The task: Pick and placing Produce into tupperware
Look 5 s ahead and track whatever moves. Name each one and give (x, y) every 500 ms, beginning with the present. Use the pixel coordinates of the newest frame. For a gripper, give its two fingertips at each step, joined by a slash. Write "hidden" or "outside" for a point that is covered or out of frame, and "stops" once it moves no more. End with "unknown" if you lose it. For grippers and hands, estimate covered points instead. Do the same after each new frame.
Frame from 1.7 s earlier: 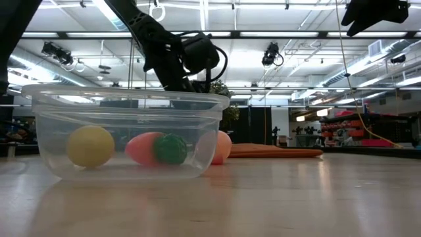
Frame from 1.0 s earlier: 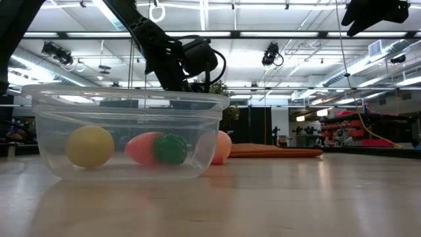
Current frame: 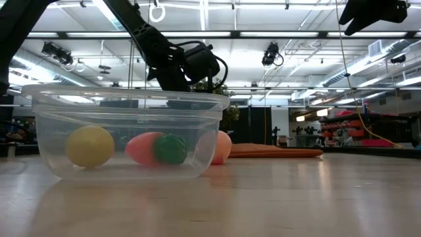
small pink toy strawberry: hidden hidden hidden hidden hidden (196, 61) (160, 69) (123, 116) (115, 147) (111, 152) (111, 152)
robot's left gripper: (200, 151)/(218, 146) (202, 151)/(216, 146) (204, 150)/(214, 147) (208, 149)/(218, 146) (216, 112)/(225, 107) (194, 61)/(200, 53) (155, 71)/(160, 61) (122, 121)/(123, 117) (113, 144)/(112, 144) (118, 141)/(117, 140) (180, 83)/(185, 73)

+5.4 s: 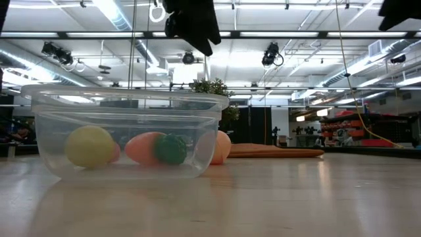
toy peach: (214, 147) (214, 147) (214, 147) (214, 147) (214, 147) (214, 147) (214, 147) (214, 147) (212, 147) (212, 147) (222, 138)
robot's left gripper: (208, 55)/(216, 44) (202, 66)/(209, 56) (194, 70)/(201, 63) (185, 22)/(191, 13) (169, 24)/(175, 14) (161, 27)/(167, 18) (160, 29)/(165, 21) (159, 31)/(164, 22) (157, 33)/(163, 25) stops
robot's right gripper: (381, 17)/(381, 27) (390, 33)/(389, 48) (320, 53)/(315, 68) (264, 100)/(263, 112) (236, 110)/(235, 121) (232, 136)/(228, 146) (228, 141)/(219, 145) (222, 142)/(213, 146) (214, 162)/(205, 162) (213, 161)/(207, 162) (220, 157)/(214, 158)

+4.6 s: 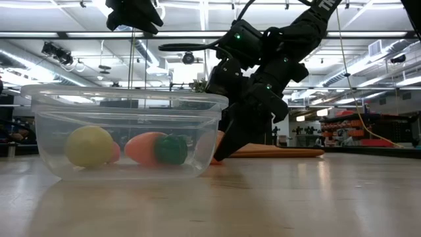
toy peach: (212, 147) (224, 136) (231, 97) (209, 74) (169, 72) (130, 70) (118, 79) (123, 94) (128, 110) (132, 126) (136, 142)
toy carrot with green top: (156, 149) (156, 149) (156, 149) (156, 149) (156, 149) (156, 149) (156, 149) (156, 149) (156, 149) (166, 149) (176, 149)
robot's left gripper: (157, 33)/(162, 26) (156, 34)/(161, 27) (156, 31)/(160, 24) (153, 34)/(157, 29) (144, 39)/(150, 36) (133, 32)/(139, 29) (122, 28)/(127, 25) (121, 30)/(126, 27) stops
robot's right gripper: (213, 161)/(207, 162) (224, 154)/(218, 156) (232, 105)/(225, 113) (198, 55)/(191, 69) (160, 49)/(151, 66) (102, 61)/(107, 77) (120, 100)/(127, 113) (124, 115)/(129, 127) (131, 124)/(126, 129) (141, 141)/(130, 144) (143, 146)/(131, 148)

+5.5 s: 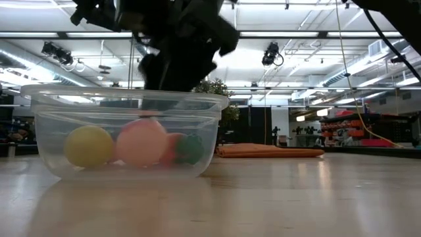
toy peach: (142, 143) (137, 143) (132, 144) (129, 144) stops
robot's left gripper: (121, 31)/(125, 28) (121, 31)/(125, 28) (130, 7)/(133, 2) outside (128, 21)/(128, 21) outside outside outside outside outside (104, 48)/(104, 48)
robot's right gripper: (156, 118)/(143, 121) (174, 41)/(173, 57) (240, 50)/(240, 51) (281, 64)/(281, 64) (279, 65)/(279, 65) (278, 67)/(278, 67) (273, 67)/(273, 67) (270, 66)/(270, 66) stops

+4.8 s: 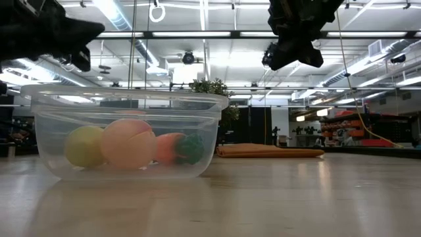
robot's left gripper: (104, 29)/(104, 29) (105, 56)/(104, 55) stops
robot's right gripper: (269, 68)/(269, 68) (271, 62)/(271, 62) (309, 34)/(309, 34) (338, 26)/(338, 26) (345, 36)/(345, 36) (341, 1)/(341, 1) (338, 3)/(338, 3) (332, 38)/(332, 38) (332, 59)/(332, 59) (332, 75)/(332, 75) (330, 70)/(330, 70)

